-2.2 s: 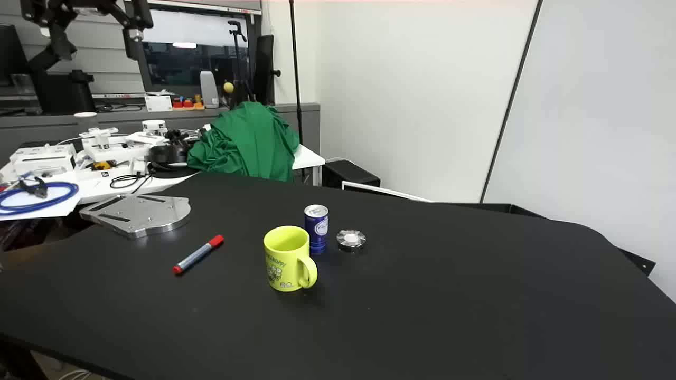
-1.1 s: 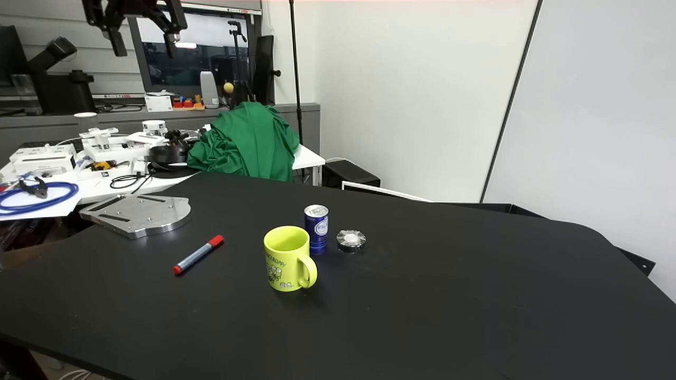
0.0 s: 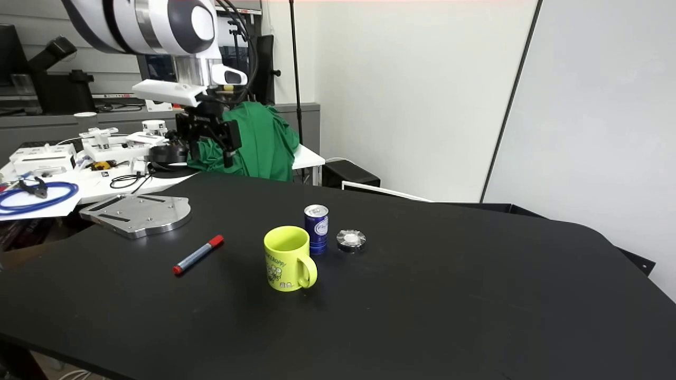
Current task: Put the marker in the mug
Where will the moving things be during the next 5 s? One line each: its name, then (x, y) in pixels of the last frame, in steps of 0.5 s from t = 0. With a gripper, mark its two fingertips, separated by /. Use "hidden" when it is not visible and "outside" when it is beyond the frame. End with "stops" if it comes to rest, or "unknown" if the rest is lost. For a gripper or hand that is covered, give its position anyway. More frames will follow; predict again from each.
marker with red cap: (199, 255) (199, 255) (199, 255) (199, 255) (199, 255) (199, 255) (199, 255) (199, 255) (198, 256) (197, 257) (205, 237)
gripper: (228, 165)/(198, 158) (223, 176)/(193, 170) (224, 178)/(194, 171) (240, 200)/(212, 192) (235, 228)/(207, 218) (228, 245)/(204, 235) (225, 242)/(213, 238) (231, 234)/(221, 228) (227, 236)/(217, 231) (220, 246)/(209, 239) (221, 243)/(215, 239)

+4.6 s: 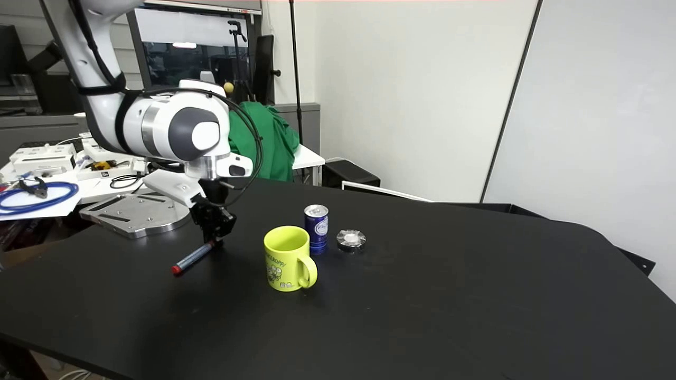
marker with red cap: (196, 257) (207, 232) (218, 208) (232, 197) (245, 185) (275, 174) (291, 170) (288, 177) (290, 177) (297, 176) (298, 188)
gripper: (219, 246)/(210, 241) (224, 239)/(219, 236) (235, 198)/(228, 195) (247, 174)/(240, 173) (262, 172)/(255, 171) (293, 161)/(285, 160) (307, 162)/(299, 160) (303, 167)/(295, 165) (303, 166)/(295, 165) (313, 154)/(305, 153) (313, 170)/(305, 168)

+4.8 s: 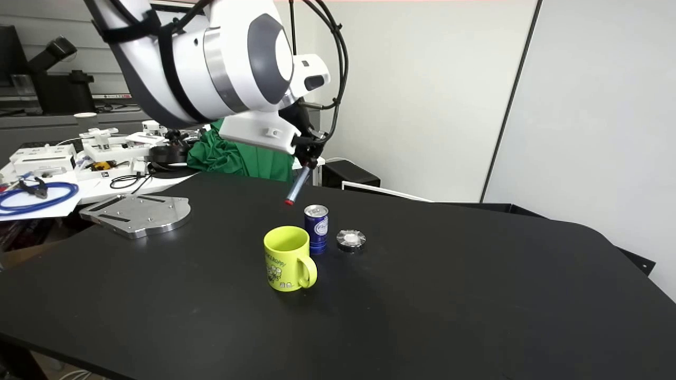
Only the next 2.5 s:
marker with red cap: (300, 180) (296, 199) (293, 217) (290, 228) (288, 240) (288, 247)
gripper: (314, 163)/(306, 161) (310, 184)/(302, 181) (309, 199)/(302, 197) (307, 211)/(299, 208) (309, 213)/(291, 208) (314, 197)/(282, 188)

